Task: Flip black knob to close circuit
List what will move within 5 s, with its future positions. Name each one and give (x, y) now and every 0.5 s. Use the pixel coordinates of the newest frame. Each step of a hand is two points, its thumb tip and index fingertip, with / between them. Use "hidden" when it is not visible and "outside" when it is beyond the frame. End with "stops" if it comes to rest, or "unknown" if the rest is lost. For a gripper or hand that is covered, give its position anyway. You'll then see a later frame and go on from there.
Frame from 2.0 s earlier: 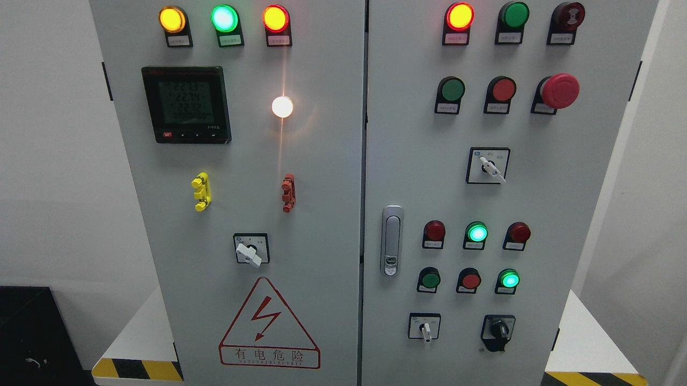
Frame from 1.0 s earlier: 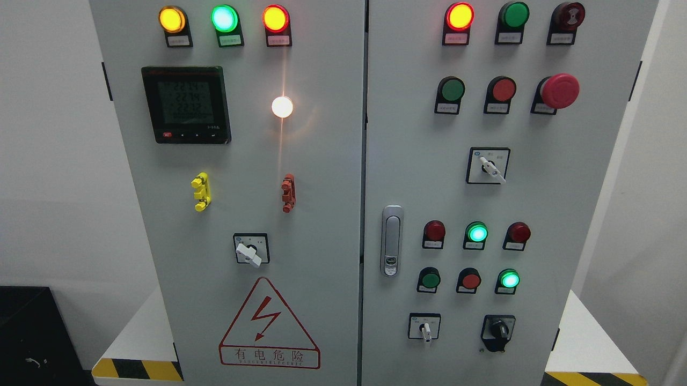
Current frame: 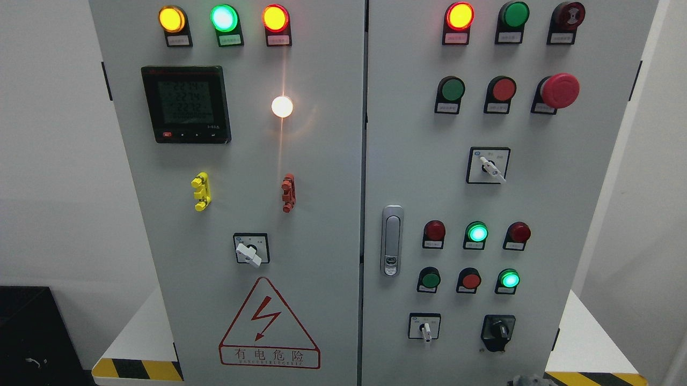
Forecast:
robot hand: outside (471, 370)/(513, 382) (475, 362)/(517, 377) (479, 354)/(521, 372) (483, 346)/(525, 368) (488, 347)/(530, 368) (492, 347)/(535, 368) (497, 347)/(540, 368) (511, 346)/(553, 369) (519, 347)/(561, 372) (526, 359)/(562, 380)

